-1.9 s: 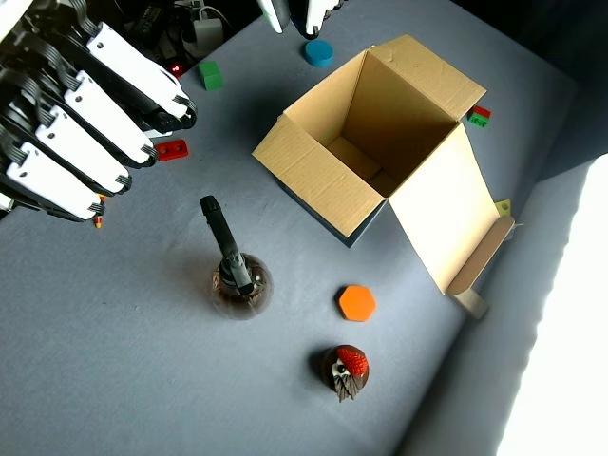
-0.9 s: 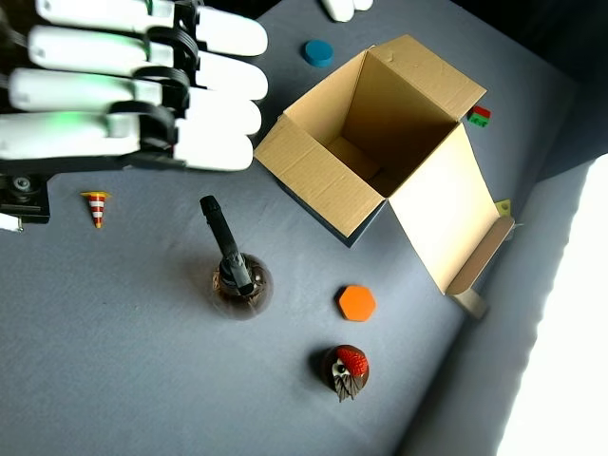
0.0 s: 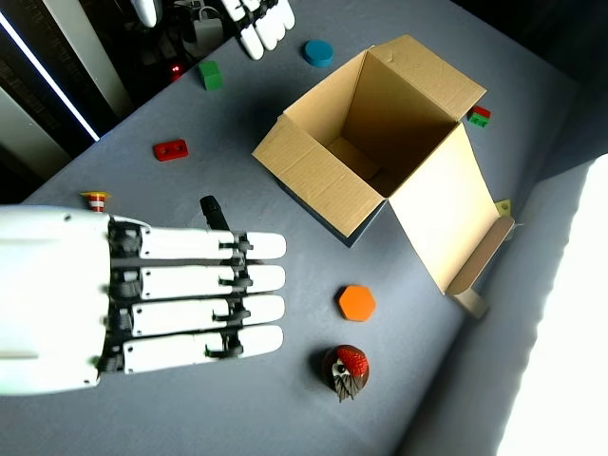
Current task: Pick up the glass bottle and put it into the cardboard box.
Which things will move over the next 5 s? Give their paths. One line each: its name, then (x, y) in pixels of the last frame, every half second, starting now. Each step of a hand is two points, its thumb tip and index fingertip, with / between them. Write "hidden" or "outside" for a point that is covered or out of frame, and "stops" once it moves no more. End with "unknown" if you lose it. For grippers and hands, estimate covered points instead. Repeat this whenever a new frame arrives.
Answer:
brown glass spray bottle: (237, 271) (237, 271) (237, 271) (237, 271) (236, 272) (235, 273) (229, 277) (214, 270) (206, 247) (273, 178) (318, 102)
left robot hand: (166, 239)/(283, 246) (179, 243)/(299, 251) (192, 246)/(315, 256) (204, 249)/(331, 260) (208, 252)/(308, 262) (212, 256)/(284, 263) (210, 262)/(261, 267) (195, 242)/(254, 245) (187, 199)/(260, 201) (235, 80)/(299, 73) (296, 10)/(354, 9)
right robot hand: (149, 25)/(257, 57) (156, 48)/(256, 81) (162, 72)/(256, 104) (169, 95)/(256, 128) (177, 99)/(261, 130) (184, 104)/(266, 131) (193, 107)/(272, 130) (201, 108)/(278, 124) (208, 109)/(281, 119) (207, 110)/(280, 119) (203, 111)/(276, 120)

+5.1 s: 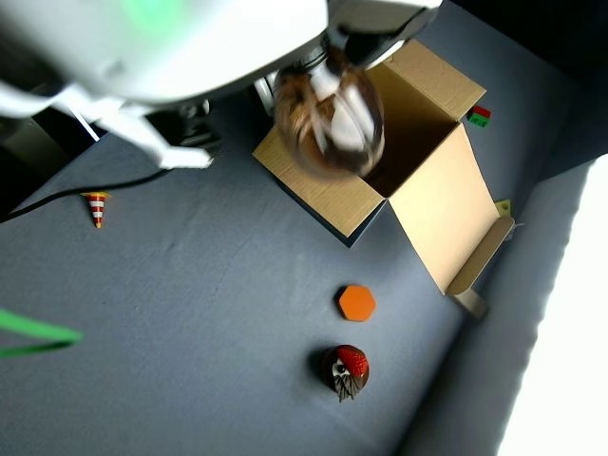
brown glass spray bottle: (325, 87) (376, 66) (398, 69) (373, 114) (377, 118) (375, 122) (359, 122) stops
left robot hand: (309, 0)/(366, 0) (366, 0)/(418, 0) (385, 0)/(432, 0) (372, 52)/(418, 49) (377, 57)/(424, 53) (375, 57)/(439, 52) (360, 58)/(449, 46) (343, 68)/(430, 55) (331, 56)/(432, 42) (247, 78)/(364, 33) (185, 73)/(268, 94)
right robot hand: (201, 111)/(275, 120) (193, 112)/(265, 131) (171, 115)/(254, 150) (166, 114)/(256, 150) (166, 113)/(253, 149) (165, 112)/(251, 149) (164, 112)/(250, 149) (161, 109)/(247, 146) (158, 106)/(243, 142) (155, 89)/(239, 124) (156, 62)/(227, 104)

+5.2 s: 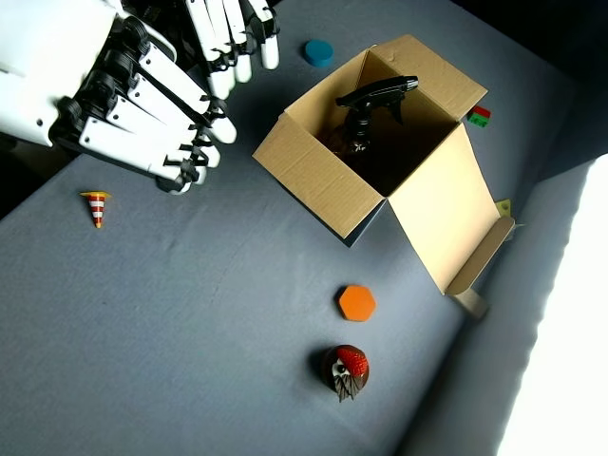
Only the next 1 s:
left robot hand: (174, 59)/(230, 136) (171, 86)/(202, 135) (169, 103)/(185, 135)
right robot hand: (157, 49)/(220, 96) (163, 46)/(210, 63) (166, 45)/(204, 44)

